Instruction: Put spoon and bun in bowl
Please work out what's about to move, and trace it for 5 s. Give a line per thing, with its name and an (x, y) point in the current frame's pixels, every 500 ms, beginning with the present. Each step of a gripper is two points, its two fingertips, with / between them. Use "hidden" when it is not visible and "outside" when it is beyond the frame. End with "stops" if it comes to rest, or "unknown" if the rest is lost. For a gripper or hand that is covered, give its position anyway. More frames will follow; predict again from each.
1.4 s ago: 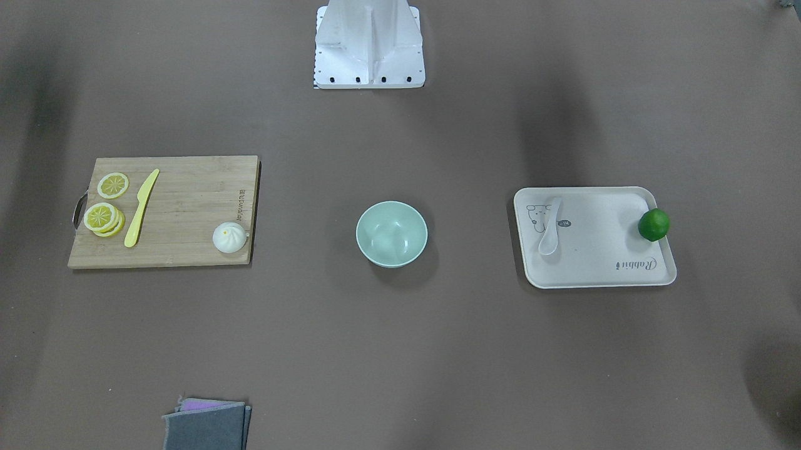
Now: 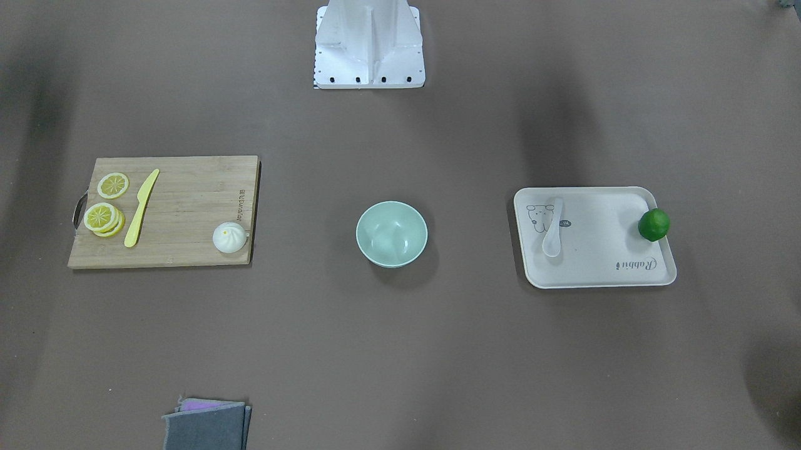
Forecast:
robot's left gripper: outside outside outside outside outside (759, 207)/(710, 192) (652, 220)/(607, 203) (612, 223)/(570, 208) (583, 226)/(546, 213) (576, 231)/(539, 218) (572, 231)/(546, 222)
robot's right gripper: outside outside outside outside outside outside outside (39, 205)/outside (80, 210)/(30, 224) (101, 212)/(51, 225) (113, 211)/(65, 224)

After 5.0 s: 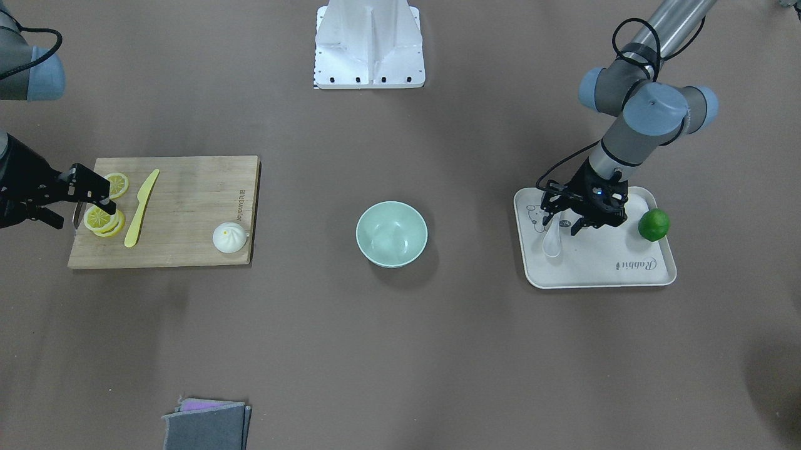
white ceramic spoon: (552, 233) (555, 228) (557, 224) (529, 228) (492, 236) (466, 237) (434, 235) (403, 233) (387, 233) stops
white steamed bun: (229, 238) (229, 238) (229, 238) (229, 238) (230, 240) (236, 248) (258, 245) (280, 241) (324, 228) (380, 222) (400, 236)
robot's left gripper: (570, 231)/(547, 223) (560, 218)/(558, 217) (555, 212)/(552, 211) (515, 224)/(512, 223) (490, 226)/(487, 225) (449, 229)/(446, 229) (400, 218)/(397, 218) (396, 207)/(387, 206) (460, 193)/(416, 183) (612, 194)/(563, 184) (663, 197)/(611, 189)
robot's right gripper: (114, 211)/(65, 224) (118, 210)/(69, 223) (166, 216)/(118, 227) (236, 222)/(192, 232) (244, 234)/(215, 238) (246, 244)/(236, 245) (265, 244)/(255, 245) (281, 237)/(274, 238) (338, 217)/(331, 219) (395, 213)/(388, 215) (419, 227)/(392, 233)

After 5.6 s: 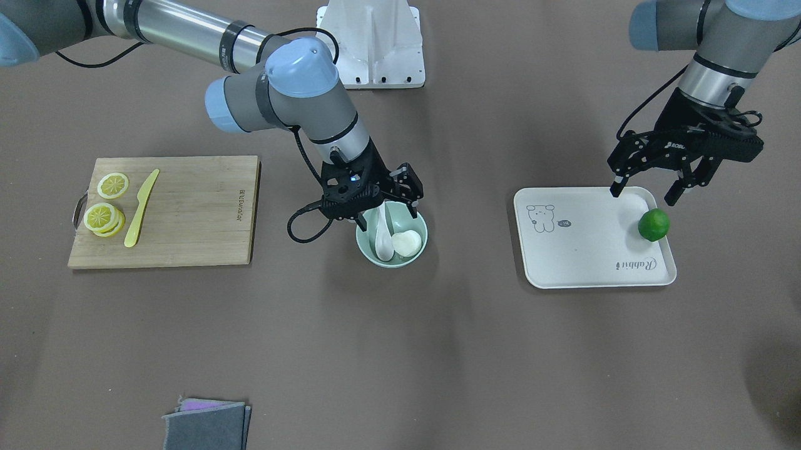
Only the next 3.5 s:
robot's left gripper: (671, 204)/(620, 196) (705, 213)/(656, 211) outside/(787, 201) outside outside outside stops
robot's right gripper: (378, 208)/(329, 224) (184, 223)/(125, 240) outside outside outside outside outside outside

